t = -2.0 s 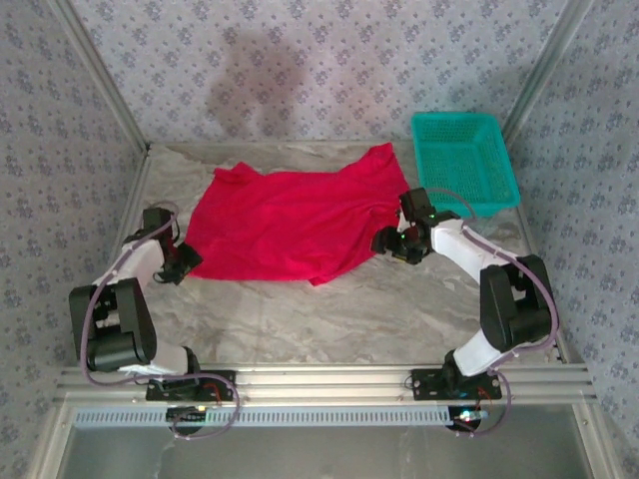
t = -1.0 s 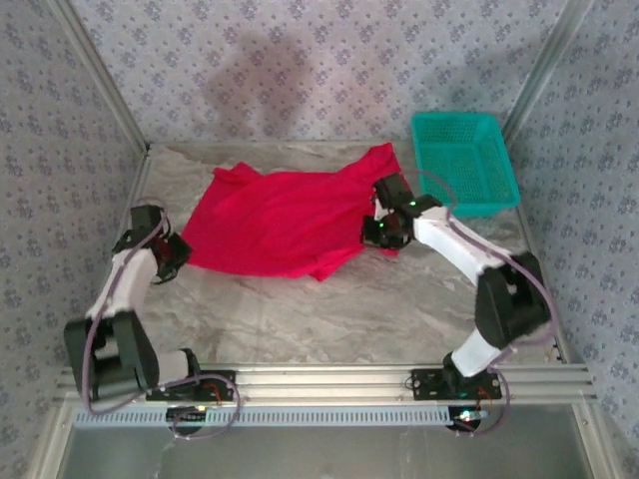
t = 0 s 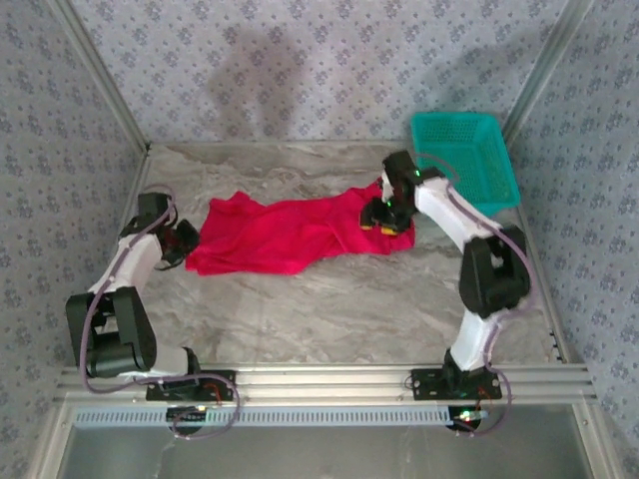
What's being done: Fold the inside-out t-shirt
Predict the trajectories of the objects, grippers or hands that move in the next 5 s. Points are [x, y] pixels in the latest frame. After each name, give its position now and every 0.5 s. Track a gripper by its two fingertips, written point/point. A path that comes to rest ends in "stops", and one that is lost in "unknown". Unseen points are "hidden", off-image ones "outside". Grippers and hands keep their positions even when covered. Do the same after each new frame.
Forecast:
red t-shirt: [302, 230] [301, 229] [300, 229] [300, 228] [303, 220] [313, 202] [312, 210] [309, 219] stops
robot's left gripper: [194, 244]/[194, 244] [201, 256]/[201, 256] [201, 256]/[201, 256] [199, 252]/[199, 252] [171, 189]/[171, 189] [157, 178]/[157, 178] [184, 194]/[184, 194] [212, 194]/[221, 186] [205, 219]/[216, 210] [215, 224]/[220, 220] [214, 217]/[214, 217]
robot's right gripper: [365, 226]/[383, 230] [369, 241]/[387, 248] [369, 247]/[391, 254] [378, 249]/[381, 250] [402, 150]/[403, 151] [422, 140]/[423, 141] [423, 147]/[424, 147] [417, 169]/[418, 169] [413, 168]/[413, 168] stops

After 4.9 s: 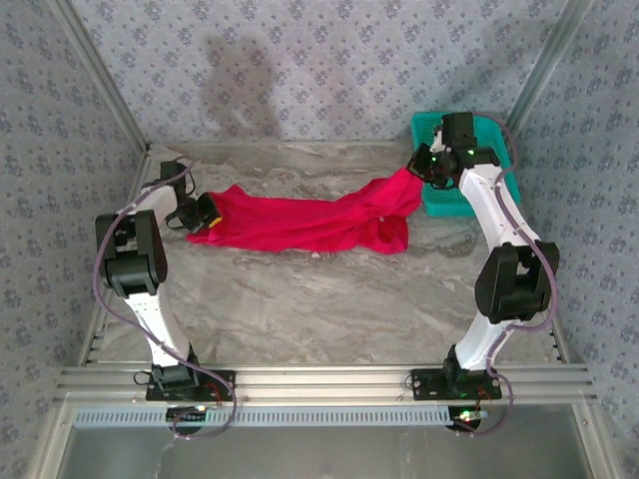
red t-shirt: [309, 219] [311, 215] [311, 215] [293, 167] [272, 148] [294, 189] [305, 246] [304, 249] [307, 254] [317, 271] [319, 274]
robot's left gripper: [218, 220]/[218, 220] [197, 189]/[197, 189] [206, 204]/[206, 204] [130, 112]/[130, 112] [43, 56]/[43, 56] [78, 65]/[78, 65] [178, 163]/[181, 160] [196, 192]/[214, 174] [213, 252]/[229, 232] [201, 273]/[219, 251] [195, 263]/[215, 241]
robot's right gripper: [411, 168]/[411, 168] [413, 161]/[414, 162] [412, 159]/[413, 159] [428, 90]/[429, 91] [514, 44]/[515, 44] [494, 12]/[495, 13] [382, 115]/[388, 121] [358, 157]/[374, 168] [358, 235]/[374, 243] [379, 255]/[396, 262] [375, 195]/[387, 200]

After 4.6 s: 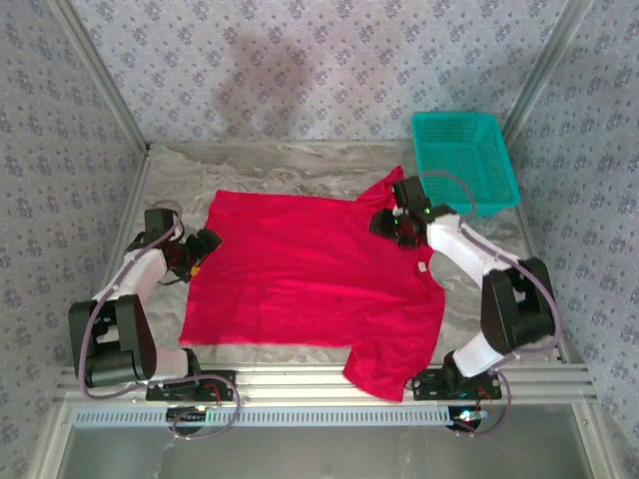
red t-shirt: [319, 274] [319, 274] [319, 274] [319, 274] [319, 271] [319, 266] [316, 263] [307, 256] [297, 248] [294, 241] [294, 238]
robot's left gripper: [199, 267]/[217, 245] [195, 263]/[215, 241] [196, 262]/[215, 241] [195, 262]/[214, 240] [195, 261]/[214, 240] [220, 236]/[237, 216] [234, 206]/[249, 187] [194, 193]/[206, 171] [199, 207]/[223, 185] [202, 226]/[225, 206] [195, 226]/[218, 205]
robot's right gripper: [375, 229]/[390, 235] [376, 194]/[388, 198] [379, 191]/[390, 195] [383, 193]/[384, 193] [369, 148]/[370, 148] [351, 165]/[367, 175] [365, 187]/[381, 195] [359, 161]/[375, 170] [348, 188]/[366, 195] [368, 200]/[385, 208] [375, 202]/[393, 210]

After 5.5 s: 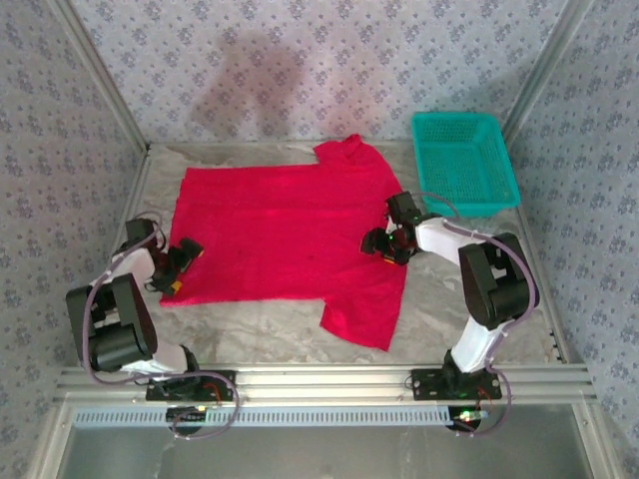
red t-shirt: [294, 237] [294, 237] [294, 237] [292, 241] [293, 234] [298, 202] [248, 169] [285, 200] [297, 263] [295, 250] [295, 248]
robot's left gripper: [181, 283]/[199, 254] [157, 286]/[174, 259] [173, 316]/[183, 297] [176, 305]/[176, 305] [176, 297]/[176, 297] [125, 198]/[125, 198] [53, 96]/[53, 96] [57, 90]/[57, 90] [168, 182]/[168, 182] [178, 198]/[191, 181] [214, 213]/[230, 196]
robot's right gripper: [366, 251]/[385, 258] [378, 269]/[399, 273] [375, 311]/[397, 314] [379, 337]/[398, 337] [392, 340]/[392, 340] [393, 180]/[394, 180] [489, 91]/[490, 91] [520, 37]/[522, 38] [409, 128]/[410, 128] [369, 147]/[390, 155] [359, 176]/[380, 186]

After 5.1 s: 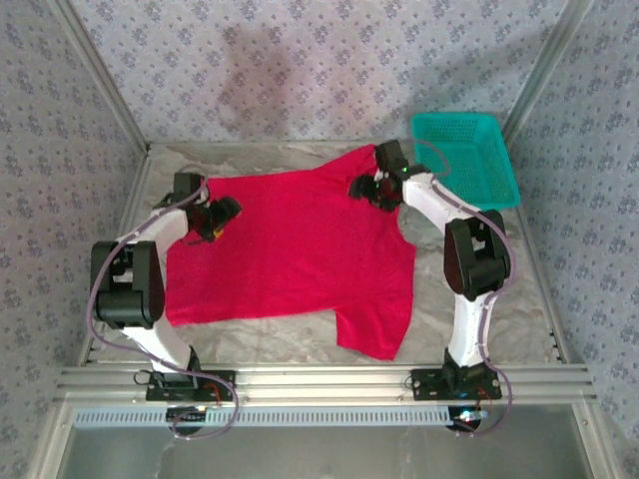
red t-shirt: [295, 247] [298, 256] [299, 259] [300, 259] [300, 259] [300, 259] [300, 259] [300, 259] [302, 254] [302, 254] [302, 248]
robot's left gripper: [221, 228]/[237, 211] [221, 258]/[237, 240] [207, 248]/[227, 227] [206, 251]/[226, 231] [208, 251]/[228, 232] [207, 251]/[227, 232] [208, 251]/[227, 231] [208, 250]/[227, 231] [208, 254]/[228, 234] [209, 235]/[229, 214] [213, 217]/[229, 197]
robot's right gripper: [355, 194]/[376, 202] [383, 256]/[404, 267] [362, 203]/[376, 208] [348, 188]/[362, 193] [353, 181]/[353, 182] [347, 184]/[360, 189] [353, 192]/[355, 193] [354, 182]/[354, 182] [327, 128]/[345, 135] [341, 160]/[363, 168] [362, 174]/[381, 184]

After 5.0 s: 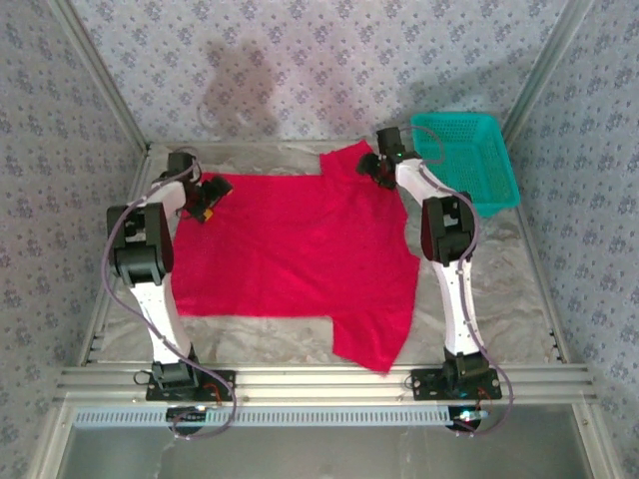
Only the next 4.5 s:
red t-shirt: [302, 247] [292, 227] stops
robot's left gripper: [212, 213]/[228, 193] [202, 193]/[218, 173] [162, 242]/[178, 221] [159, 282]/[168, 267] [167, 279]/[167, 279] [162, 259]/[162, 259] [157, 257]/[157, 257] [154, 260]/[154, 260] [159, 291]/[169, 272] [159, 304]/[169, 285]
robot's right gripper: [362, 170]/[382, 180] [363, 151]/[381, 162] [355, 190]/[379, 198] [365, 234]/[390, 239] [370, 251]/[394, 255] [362, 327]/[384, 329] [375, 324]/[376, 324] [377, 303]/[378, 303] [383, 292]/[384, 292] [384, 290]/[384, 290]

